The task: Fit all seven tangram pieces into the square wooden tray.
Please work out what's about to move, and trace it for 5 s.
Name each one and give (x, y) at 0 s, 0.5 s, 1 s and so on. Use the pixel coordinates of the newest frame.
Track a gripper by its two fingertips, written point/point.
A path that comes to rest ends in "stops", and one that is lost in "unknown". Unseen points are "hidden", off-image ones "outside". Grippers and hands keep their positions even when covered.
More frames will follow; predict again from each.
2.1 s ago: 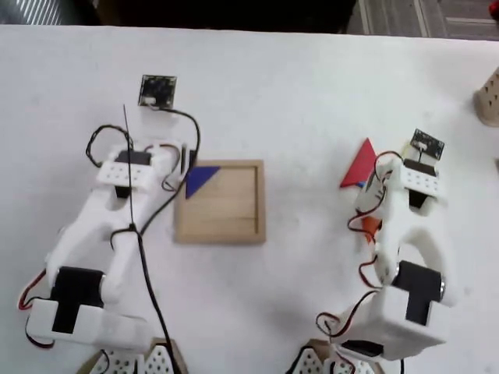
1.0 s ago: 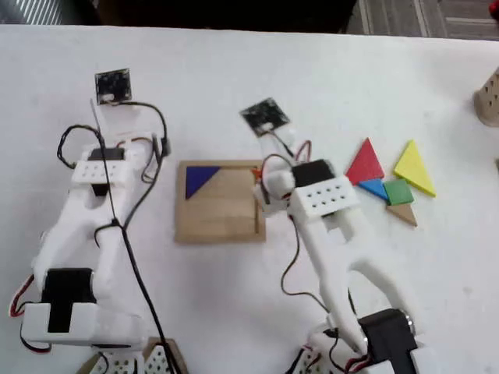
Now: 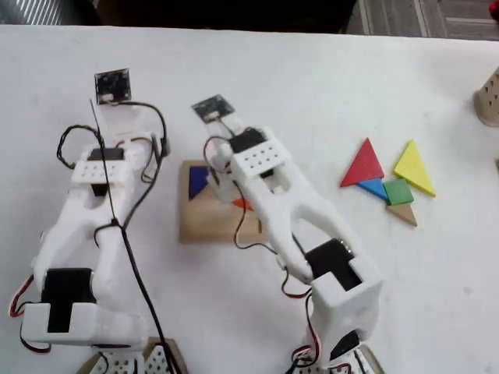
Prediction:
orange parallelogram: (233, 198) hidden hidden hidden hidden hidden (227, 197) (226, 205) hidden hidden (217, 219)
left gripper: (128, 178)/(137, 176) (165, 186)/(175, 187) (202, 195)/(212, 198) (231, 203)/(241, 208) (226, 203)/(237, 209) (213, 195)/(225, 200) (205, 185)/(217, 189) (223, 185)/(234, 189) (228, 197)/(239, 202) (231, 204)/(242, 208) (221, 203)/(231, 207)
right gripper: (239, 188)/(222, 199) (285, 202)/(264, 211) (330, 216)/(305, 223) (366, 227)/(338, 233) stops

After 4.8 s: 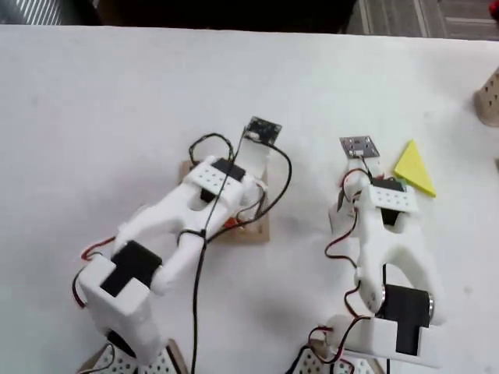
orange parallelogram: (219, 218) (215, 221) (215, 223) (215, 223) (215, 223) (216, 223) (217, 222) (217, 222) (222, 219) (229, 213) (233, 207)
left gripper: (232, 206)/(242, 210) (204, 199)/(215, 202) (197, 214)/(207, 219) (200, 219)/(209, 224) (207, 226)/(217, 231) (213, 209)/(223, 214) (193, 212)/(203, 218) (180, 236)/(190, 242) (197, 232)/(207, 237) (212, 217)/(222, 222) (218, 211)/(228, 216)

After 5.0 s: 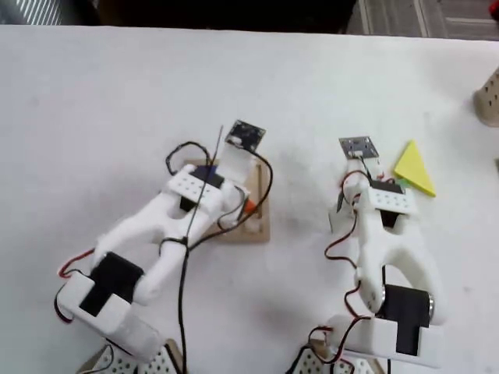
orange parallelogram: (233, 207) hidden hidden hidden hidden hidden hidden (230, 166) stops
left gripper: (218, 211)/(228, 216) (233, 215)/(242, 221) (238, 205)/(247, 210) (234, 193)/(244, 198) (230, 185)/(240, 189) (218, 181)/(228, 185) (182, 181)/(193, 183) (153, 180)/(163, 181) (148, 179)/(158, 179) stops
right gripper: (366, 227)/(338, 233) (366, 227)/(338, 233) (366, 227)/(338, 233) (366, 227)/(338, 233) (366, 227)/(338, 233) (366, 227)/(338, 233) (366, 227)/(338, 233) (371, 224)/(343, 230) (394, 208)/(366, 213) (417, 193)/(390, 196) (411, 191)/(383, 194)

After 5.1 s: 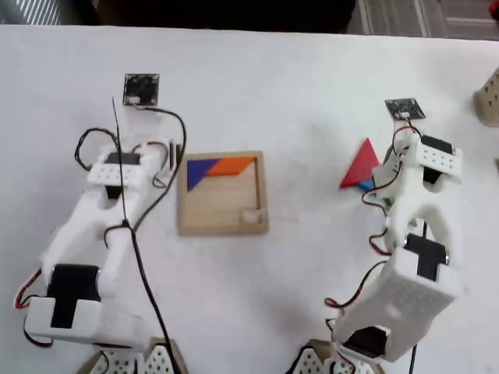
left gripper: (145, 180)/(154, 180) (147, 180)/(157, 180) (147, 180)/(157, 180) (147, 180)/(157, 180) (147, 180)/(157, 180) (147, 180)/(157, 180) (147, 180)/(157, 180) (147, 180)/(157, 180) (147, 180)/(157, 180) (141, 178)/(150, 178) (134, 177)/(143, 176)
right gripper: (410, 191)/(382, 194) (412, 191)/(386, 193) (416, 204)/(391, 210) (415, 212)/(394, 225) (410, 210)/(396, 229) (408, 210)/(399, 228) (408, 211)/(402, 227) (412, 212)/(405, 224) (392, 213)/(378, 221) (337, 208)/(323, 216) (281, 202)/(268, 212)

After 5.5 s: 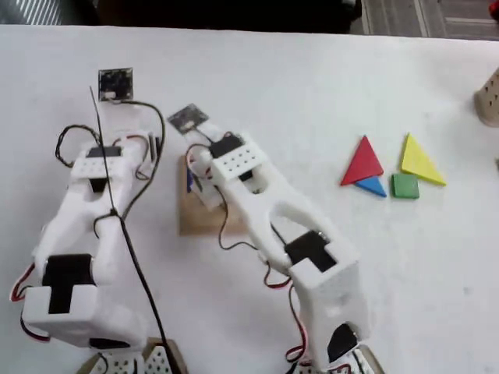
left gripper: (127, 175)/(136, 174) (127, 175)/(136, 174) (133, 176)/(142, 175) (181, 197)/(191, 200) (199, 213)/(208, 218) (215, 226)/(223, 233) (220, 225)/(228, 232) (204, 211)/(212, 218) (183, 211)/(192, 216) (178, 207)/(187, 212) (176, 202)/(185, 206)
right gripper: (226, 197)/(213, 207) (236, 192)/(217, 203) (297, 196)/(274, 204) (343, 231)/(318, 238) (356, 241)/(331, 249) (366, 248)/(342, 257) stops

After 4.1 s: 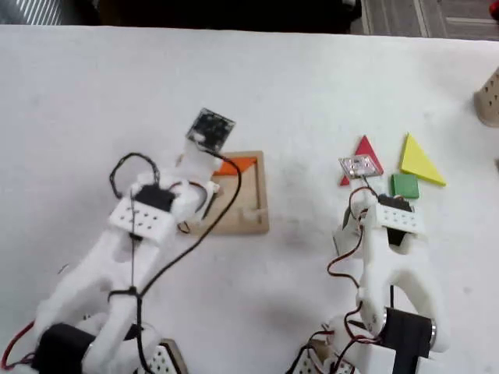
small tan triangle: hidden hidden hidden hidden (209, 200) (201, 205) (201, 206) (202, 207) (198, 210) (193, 212) (190, 213)
left gripper: (179, 211)/(189, 216) (178, 206)/(187, 211) (176, 201)/(185, 205) (189, 193)/(198, 198) (201, 188)/(210, 193) (191, 191)/(200, 197) (193, 192)/(202, 198) (198, 196)/(207, 202) (183, 196)/(192, 201) (167, 195)/(177, 199) (158, 195)/(168, 199)

